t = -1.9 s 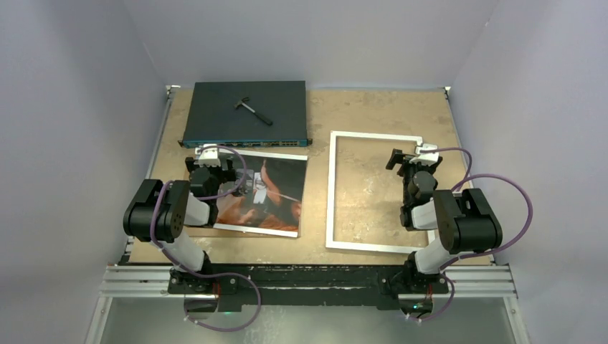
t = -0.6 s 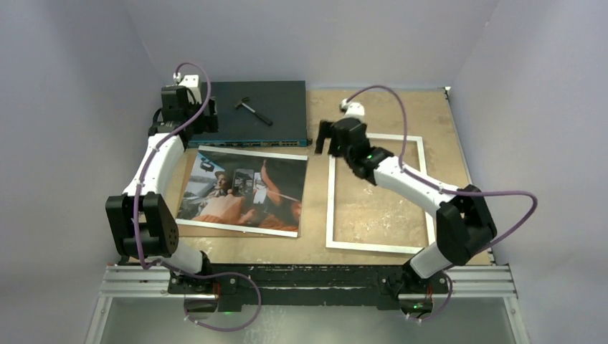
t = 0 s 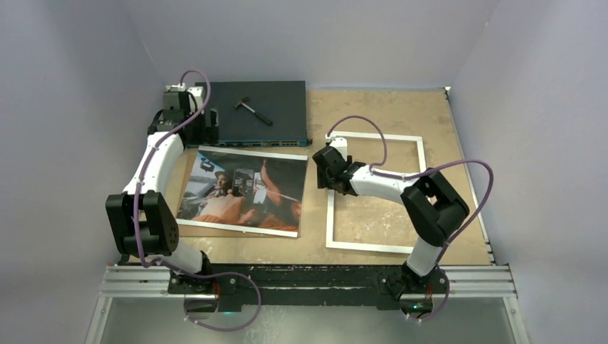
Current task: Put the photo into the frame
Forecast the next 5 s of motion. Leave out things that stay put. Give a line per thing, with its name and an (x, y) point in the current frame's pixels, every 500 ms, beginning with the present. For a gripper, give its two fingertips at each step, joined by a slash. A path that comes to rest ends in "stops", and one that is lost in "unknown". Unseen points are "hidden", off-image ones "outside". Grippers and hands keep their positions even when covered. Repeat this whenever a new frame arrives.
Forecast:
wooden picture frame with white front: (378, 192) (377, 189) (362, 165) (347, 141) (327, 135) (313, 131) (305, 131) (300, 136) (306, 144) (324, 153) (337, 161)
robot's left gripper: (190, 139)/(217, 138) (193, 144)/(219, 144) (206, 147)/(231, 147) (245, 146)/(268, 147) (273, 162)/(295, 162) (288, 160)/(307, 158) (297, 162)/(301, 161) (269, 160)/(275, 159) (264, 162)/(272, 161) (265, 164)/(277, 165) (244, 173)/(252, 177)
robot's right gripper: (325, 180)/(342, 179) (330, 181)/(333, 181) (319, 136)/(323, 137) (322, 111)/(325, 113) (322, 103)/(323, 106) (323, 94)/(322, 97) (322, 98)/(320, 101) (326, 104)/(329, 109) (335, 116)/(340, 118) (359, 128)/(363, 131) (374, 136)/(378, 139)

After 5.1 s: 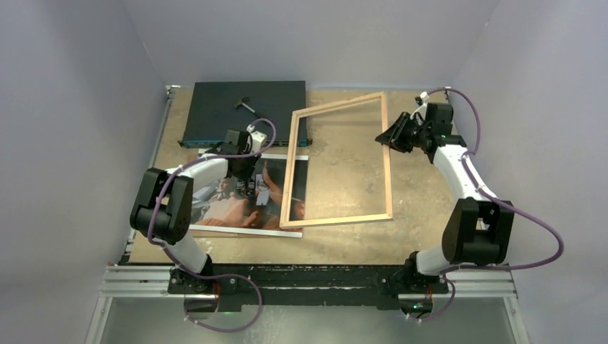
wooden picture frame with white front: (338, 162) (345, 165) (347, 167) (347, 167) (347, 167) (352, 164) (358, 161) (366, 169) (371, 173) stops
robot's left gripper: (241, 172)/(249, 176) (239, 170)/(245, 173) (237, 171)/(243, 175) (226, 163)/(235, 167) (207, 141)/(221, 144) (204, 146)/(217, 148) (203, 148)/(216, 150) (204, 150)/(216, 152) (205, 152)/(218, 154) (188, 146)/(200, 149) (176, 184)/(181, 185)
robot's right gripper: (378, 140)/(382, 142) (390, 163)/(395, 164) (387, 162)/(411, 168) (394, 115)/(417, 129) (293, 151)/(319, 153) (298, 162)/(310, 162) (317, 170)/(320, 170) (323, 178)/(327, 178) (313, 179)/(334, 179) (283, 148)/(309, 147) (283, 176)/(307, 175)

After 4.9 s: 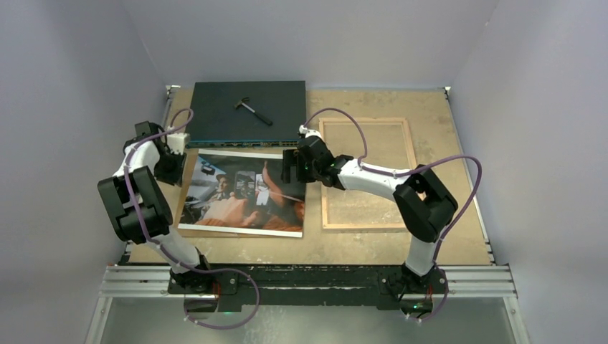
clear plastic sheet: (244, 191) (244, 191) (244, 191) (243, 190) (243, 188) (243, 188) (244, 188) (244, 188) (243, 181) stops
robot's left gripper: (175, 184)/(181, 184) (181, 189)/(185, 190) (186, 188)/(189, 188) (188, 187)/(190, 187) (189, 187)/(191, 187) (192, 185)/(194, 185) (192, 186)/(194, 186) (193, 187)/(195, 187) (194, 187)/(195, 187) (194, 187)/(195, 187) (195, 181)/(197, 181)
robot's right gripper: (283, 176)/(307, 175) (287, 183)/(311, 181) (280, 182)/(303, 182) (279, 172)/(299, 176) (272, 171)/(287, 176) (275, 176)/(283, 182) (287, 166)/(293, 173) (280, 159)/(286, 169) (276, 150)/(279, 160) (280, 144)/(280, 149) (278, 142)/(280, 148)

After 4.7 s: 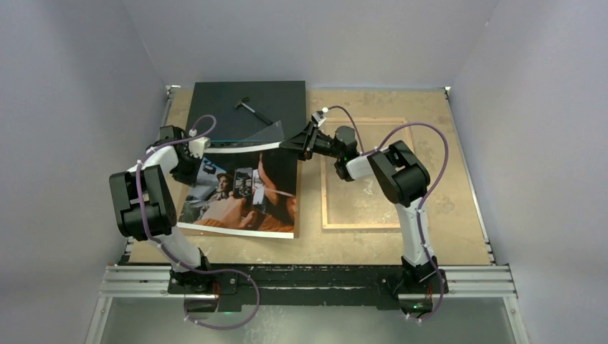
photo print with white borders: (242, 190) (241, 192) (240, 193) (240, 191) (242, 188) (249, 194) (257, 201) (257, 201) (257, 201) (261, 204) (263, 203)
clear plastic sheet: (242, 177) (243, 178) (243, 179) (243, 174) (243, 168) (248, 169) (254, 169) (255, 168) (255, 168) (262, 160) (278, 144)
robot's left gripper: (194, 184)/(195, 185) (196, 181)/(197, 181) (195, 168)/(196, 169) (252, 112)/(264, 126) (258, 123)/(264, 138) (259, 130)/(259, 131) (261, 131)/(261, 132) (261, 132)/(261, 133) (262, 132)/(262, 132) (258, 118)/(262, 124) (242, 110)/(251, 123)
robot's right gripper: (280, 145)/(281, 150) (279, 147)/(280, 149) (281, 151)/(282, 152) (283, 145)/(283, 145) (281, 144)/(281, 144) (280, 144)/(280, 144) (276, 135)/(282, 132) (277, 137)/(280, 128) (273, 141)/(274, 139) (275, 128)/(275, 128) (304, 100)/(304, 100)

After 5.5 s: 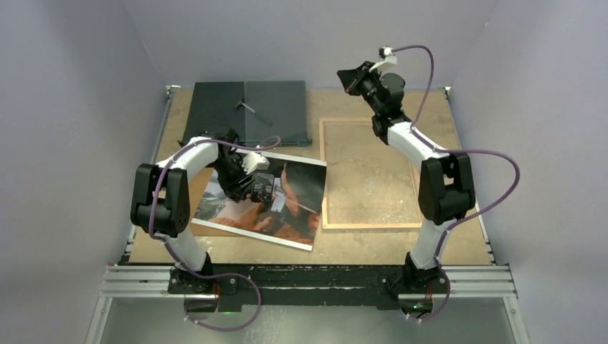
clear plastic sheet: (300, 120) (343, 123) (355, 138) (353, 146) (346, 149) (341, 150) (336, 153) (329, 157) (322, 161) (319, 159) (317, 156)
robot's left gripper: (235, 192)/(239, 201) (222, 194)/(226, 200) (206, 199)/(210, 204) (197, 176)/(207, 182) (254, 150)/(272, 150) (280, 161)/(296, 155) (285, 160)/(299, 153) (280, 154)/(286, 150) (278, 154)/(279, 153) (274, 148)/(274, 148) (271, 148)/(271, 148)
robot's right gripper: (339, 71)/(339, 71) (384, 70)/(384, 70) (402, 87)/(402, 87) (411, 106)/(411, 106) (406, 110)/(406, 110) (398, 114)/(398, 114) (389, 124)/(389, 124) (381, 152)/(381, 152) (366, 182)/(372, 189) (356, 183)/(377, 193) (346, 139)/(365, 141)

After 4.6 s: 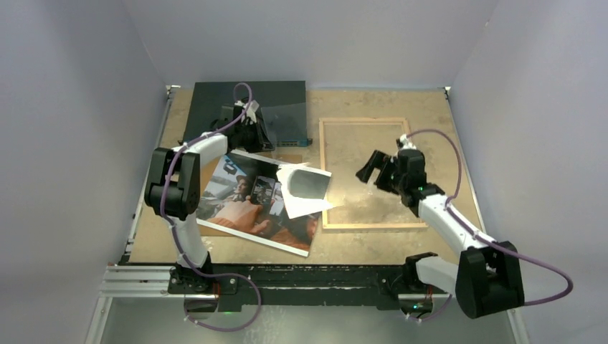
clear plastic sheet: (319, 158) (317, 156) (316, 153) (317, 150) (318, 146) (321, 144) (339, 155) (355, 163) (365, 165) (366, 163) (369, 160)
robot's left gripper: (273, 148)/(273, 148) (271, 147)/(271, 147) (270, 147)/(271, 147) (266, 147)/(267, 147) (266, 147)/(267, 147) (266, 146)/(273, 146) (274, 159)/(280, 163) (305, 158)/(311, 165) (311, 160)/(316, 166) (299, 163)/(303, 168) (281, 153)/(286, 158)
robot's right gripper: (358, 173)/(379, 181) (346, 139)/(364, 141) (341, 147)/(353, 150) (340, 148)/(346, 150) (330, 155)/(330, 155) (349, 131)/(349, 131) (388, 143)/(388, 143) (397, 141)/(397, 141) (396, 145)/(396, 145) (397, 139)/(397, 139) (396, 135)/(396, 135)

